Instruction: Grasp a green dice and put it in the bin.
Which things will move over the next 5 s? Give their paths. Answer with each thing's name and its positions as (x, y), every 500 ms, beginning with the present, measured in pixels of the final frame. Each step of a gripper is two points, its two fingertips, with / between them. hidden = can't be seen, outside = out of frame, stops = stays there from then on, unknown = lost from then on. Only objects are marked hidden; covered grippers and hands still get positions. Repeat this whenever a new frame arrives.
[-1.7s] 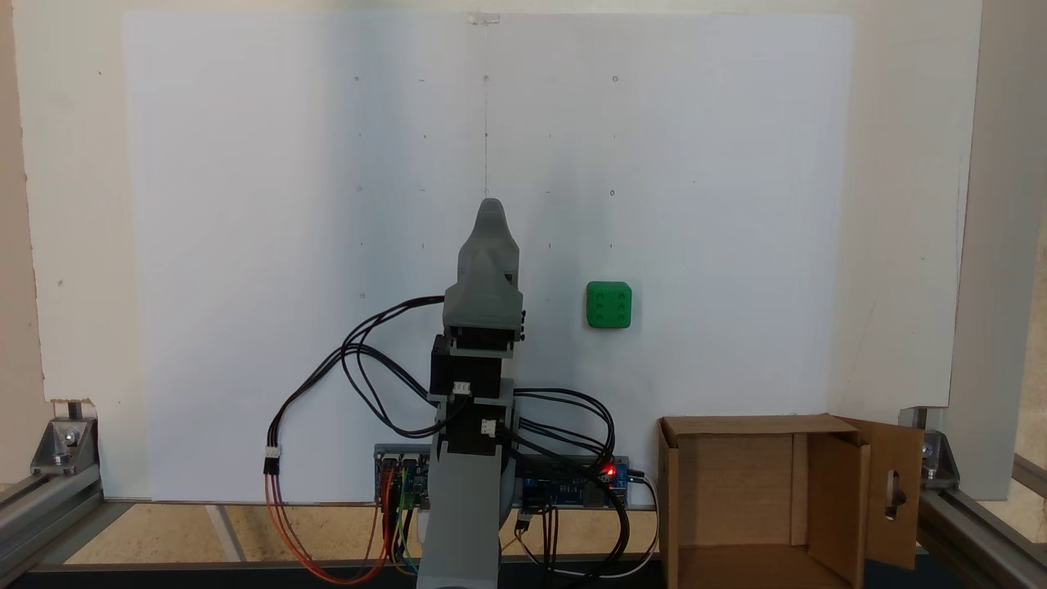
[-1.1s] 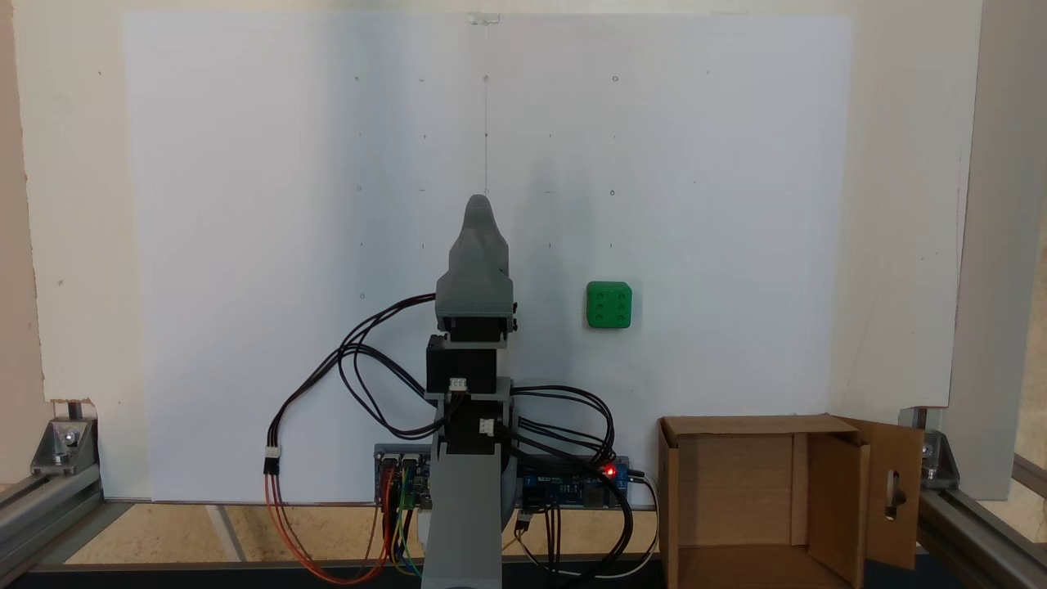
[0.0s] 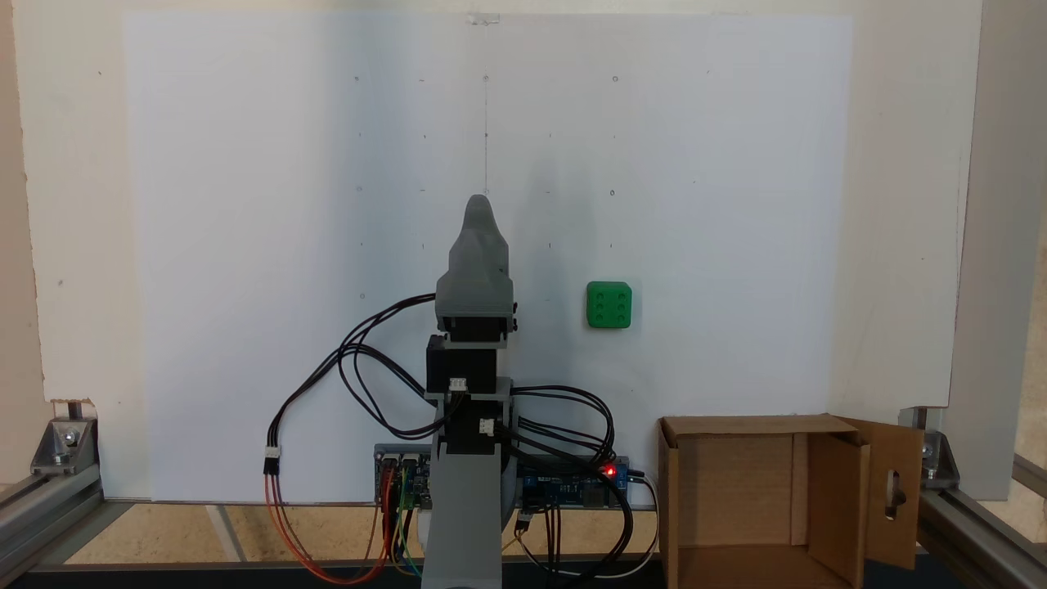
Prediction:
gray robot gripper: (478, 196)/(478, 206) (485, 178)/(485, 188) (493, 159)/(493, 170) (501, 141)/(501, 152) (528, 205)/(526, 218) (555, 269)/(552, 283) (583, 301)/(581, 322) (609, 288)/(607, 322) (612, 285)/(609, 327) (614, 273)/(610, 334) (615, 266)/(609, 334)

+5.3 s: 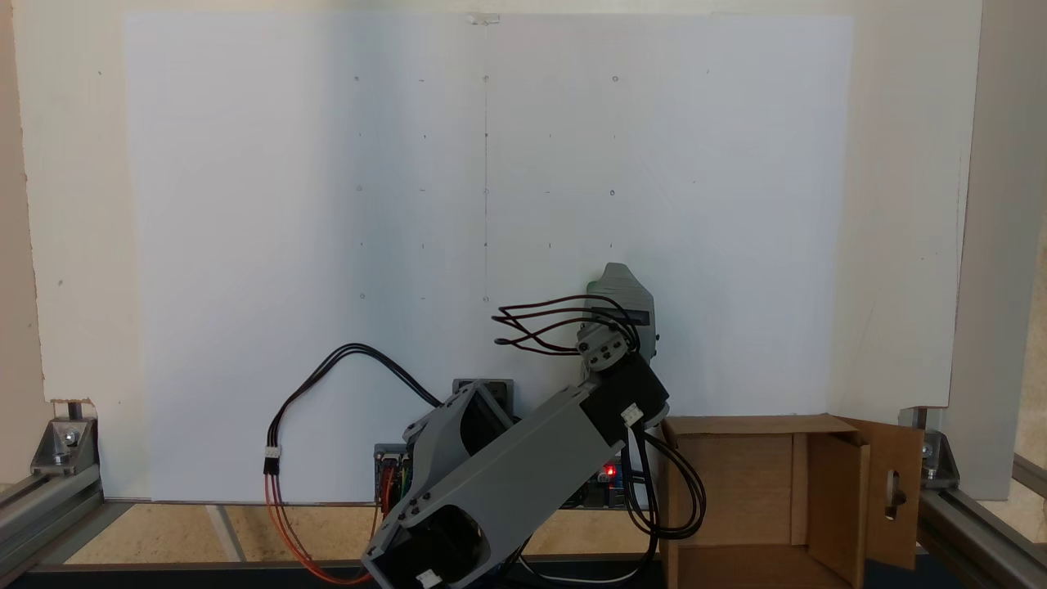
green dice: (609, 304) (609, 304) hidden hidden hidden hidden hidden hidden hidden (761, 465) (768, 484)
gray robot gripper: (617, 263)/(609, 334) (614, 261)/(608, 333) (616, 259)/(609, 331) (617, 254)/(610, 329) (619, 251)/(612, 328) (619, 257)/(612, 327) (614, 273)/(607, 326) (651, 322)/(635, 359) (718, 393)/(684, 414) (784, 463)/(733, 470) (803, 490)/(755, 486)

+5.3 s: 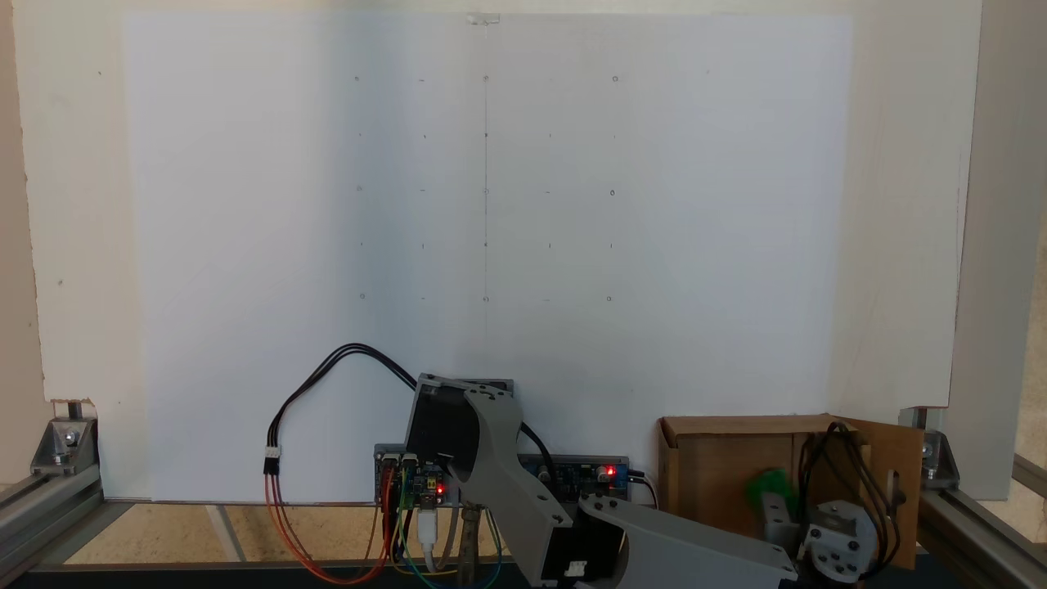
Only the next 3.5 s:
gray robot gripper: (815, 506)/(769, 496) (691, 382)/(661, 379) (567, 258)/(553, 262) (443, 134)/(445, 146) (463, 162)/(464, 173) (483, 189)/(484, 201) (488, 196)/(487, 206) (489, 196)/(487, 206)

